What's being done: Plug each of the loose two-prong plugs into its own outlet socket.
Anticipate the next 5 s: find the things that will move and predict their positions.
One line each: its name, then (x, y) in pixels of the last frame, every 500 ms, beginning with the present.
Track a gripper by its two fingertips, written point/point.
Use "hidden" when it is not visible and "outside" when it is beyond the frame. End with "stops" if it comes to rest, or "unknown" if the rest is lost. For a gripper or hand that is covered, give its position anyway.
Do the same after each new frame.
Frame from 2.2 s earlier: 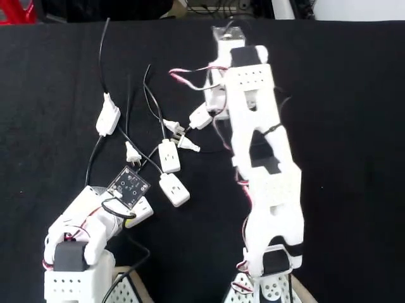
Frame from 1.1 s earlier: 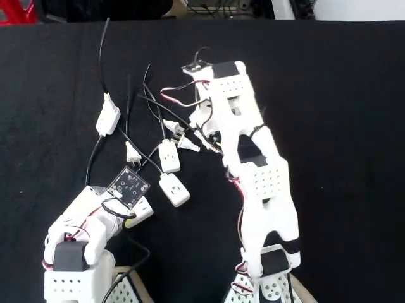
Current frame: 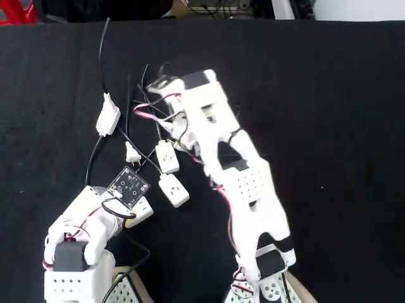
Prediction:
white two-prong plug with black cord: hidden hidden hidden hidden hidden hidden hidden hidden (158, 185) hidden (169, 140)
left gripper: (120, 205)/(128, 220) (120, 205)/(128, 220) (120, 205)/(128, 220) (120, 205)/(128, 220) (120, 205)/(128, 220) (117, 200)/(130, 214) (103, 169)/(133, 175) (106, 138)/(140, 137) (121, 141)/(156, 144) (124, 154)/(158, 163) (130, 156)/(162, 171)
right gripper: (189, 150)/(197, 143) (184, 152)/(192, 145) (187, 148)/(196, 140) (188, 149)/(197, 142) (192, 150)/(200, 143) (193, 143)/(203, 137) (168, 134)/(178, 129) (153, 163)/(163, 156) (151, 177)/(162, 170) (158, 153)/(170, 147) (158, 134)/(174, 131)

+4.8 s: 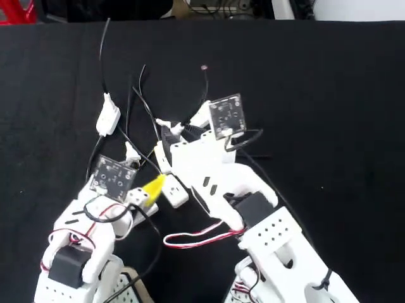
white two-prong plug with black cord: (173, 133) (162, 151) (165, 160) (155, 153) hidden hidden hidden hidden hidden hidden hidden
left gripper: (132, 162)/(165, 175) (127, 148)/(158, 165) (123, 150)/(156, 164) (120, 165)/(149, 177) (120, 155)/(137, 159) (118, 153)/(125, 155) (102, 168)/(111, 169) (96, 186)/(104, 188) stops
right gripper: (163, 126)/(178, 124) (150, 146)/(166, 143) (151, 153)/(162, 148) (140, 153)/(157, 146) (146, 171)/(158, 163) (155, 168)/(166, 161) (196, 150)/(206, 144) (215, 152)/(225, 147) (216, 153)/(226, 148) stops

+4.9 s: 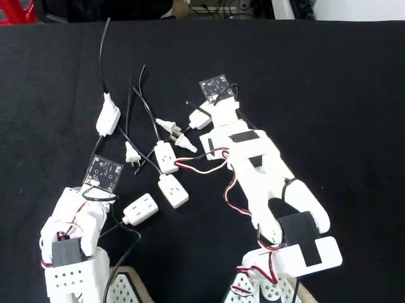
white outlet socket with black cord: (140, 210) (140, 210) (140, 210) (140, 210) (140, 210) (140, 210) (140, 210) (140, 210) (143, 211) (148, 213) (150, 213)
left gripper: (96, 186)/(104, 188) (96, 186)/(104, 188) (96, 186)/(104, 188) (96, 186)/(104, 188) (96, 186)/(104, 188) (96, 186)/(104, 188) (96, 186)/(104, 188) (96, 186)/(104, 188) (96, 186)/(104, 188) (96, 186)/(104, 188) (108, 194)/(119, 203)
right gripper: (217, 155)/(227, 150) (217, 155)/(227, 150) (218, 155)/(228, 150) (220, 154)/(230, 148) (180, 171)/(190, 164) (162, 192)/(170, 184) (149, 206)/(156, 197) (146, 207)/(153, 198) (148, 208)/(155, 199) (153, 211)/(159, 202) (154, 212)/(162, 201)

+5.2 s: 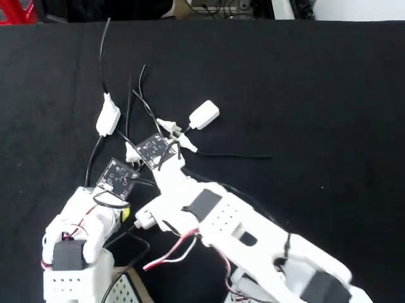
white two-prong plug with black cord: hidden (162, 205) (162, 213) (162, 212) hidden hidden hidden (111, 138) hidden hidden (106, 140)
white outlet socket with black cord: (152, 213) (154, 213) (154, 218) (154, 218) hidden hidden (106, 158) (108, 153) hidden hidden (106, 150)
left gripper: (115, 199)/(128, 212) (143, 202)/(158, 218) (150, 209)/(164, 229) (143, 206)/(157, 227) (127, 194)/(142, 209) (101, 177)/(119, 185) (98, 160)/(118, 164) (98, 147)/(129, 153) (135, 158)/(167, 172) (149, 159)/(170, 171) (177, 170)/(164, 179)
right gripper: (154, 213)/(163, 200) (187, 203)/(202, 183) (205, 185)/(224, 168) (207, 182)/(227, 165) (210, 179)/(230, 162) (212, 176)/(233, 159) (215, 168)/(237, 154) (240, 161)/(263, 151) (286, 162)/(309, 161) (310, 176)/(332, 181) (314, 182)/(336, 187)

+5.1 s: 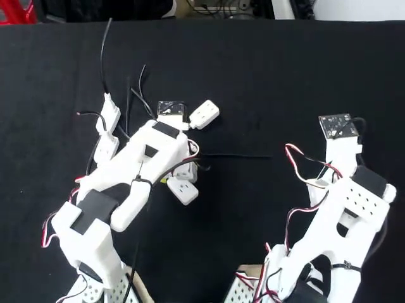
white two-prong plug with black cord: (184, 143) (194, 142) stops
white outlet socket with black cord: (182, 187) (160, 201) hidden (120, 229) (117, 225) (116, 222) (116, 218) (116, 211) (116, 204) (118, 208) (125, 205)
left gripper: (184, 173)/(163, 181) (171, 193)/(152, 191) (133, 188)/(127, 203) (127, 214)/(128, 234) (120, 218)/(120, 239) (117, 213)/(119, 233) (118, 207)/(124, 225) (114, 200)/(117, 222) (111, 193)/(110, 218) (119, 197)/(120, 218) (129, 193)/(135, 209)

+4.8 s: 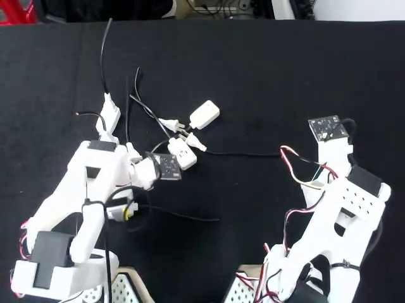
white outlet socket with black cord: (119, 211) (134, 196) (142, 187) (141, 184) (144, 189) stops
left gripper: (125, 199)/(126, 218) (135, 184)/(148, 196) (139, 173)/(159, 180) (137, 170)/(156, 176) (137, 176)/(161, 182) (108, 173)/(139, 176) (89, 176)/(121, 179) (91, 190)/(120, 194) (92, 201)/(120, 207) stops
right gripper: (309, 183)/(331, 188) (307, 183)/(329, 188) (303, 182)/(326, 186) (296, 179)/(319, 183) (273, 173)/(296, 171) (231, 164)/(251, 155) (203, 162)/(221, 149) (189, 163)/(205, 149) (180, 163)/(194, 147) (194, 155)/(207, 140) (206, 148)/(216, 134)

